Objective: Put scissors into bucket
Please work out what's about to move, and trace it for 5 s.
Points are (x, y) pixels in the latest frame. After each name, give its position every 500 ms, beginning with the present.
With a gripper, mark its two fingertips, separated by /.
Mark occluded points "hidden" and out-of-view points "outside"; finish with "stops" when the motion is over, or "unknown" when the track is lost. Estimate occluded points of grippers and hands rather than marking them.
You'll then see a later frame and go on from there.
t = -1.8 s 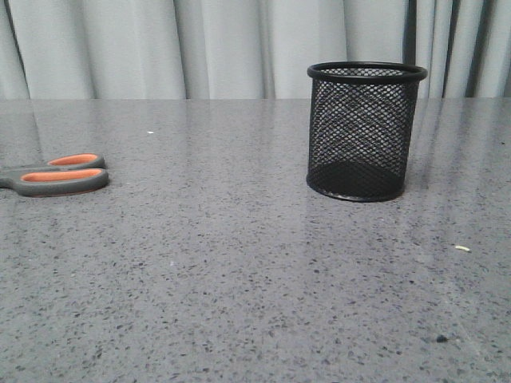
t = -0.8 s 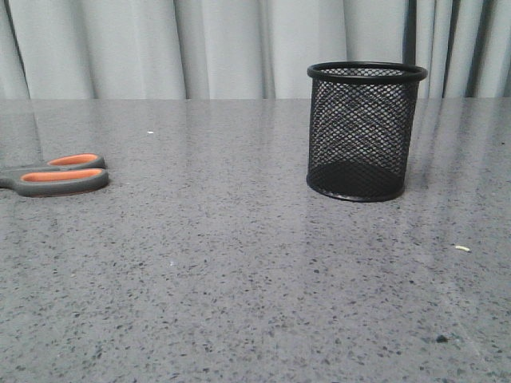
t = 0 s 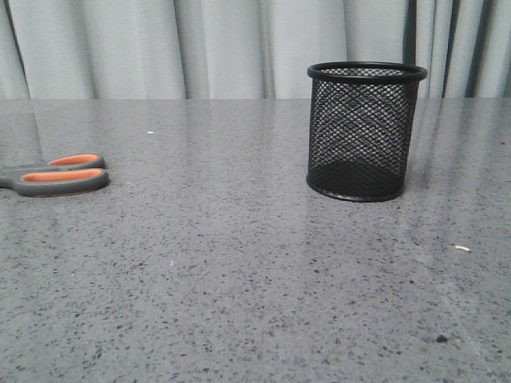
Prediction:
grey and orange scissors: (32, 176) (32, 176) (32, 176) (32, 176) (32, 176) (32, 176) (32, 176) (32, 176) (32, 176) (31, 177) (37, 153)
left gripper: outside outside outside outside outside outside outside outside (2, 174)/(27, 143) (4, 188)/(28, 163) (6, 169)/(27, 148)

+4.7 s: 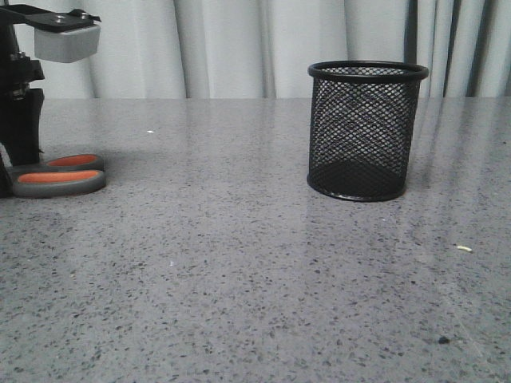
grey and orange scissors: (30, 177) (41, 138) hidden hidden hidden hidden (380, 2) (404, 45) (410, 60) (411, 64) (411, 65)
left gripper: (4, 194)/(28, 170) (8, 153)/(26, 135) outside outside outside outside outside outside outside outside outside
right gripper: outside outside outside outside outside outside outside (430, 19)/(446, 22) (397, 4)/(476, 16) outside outside

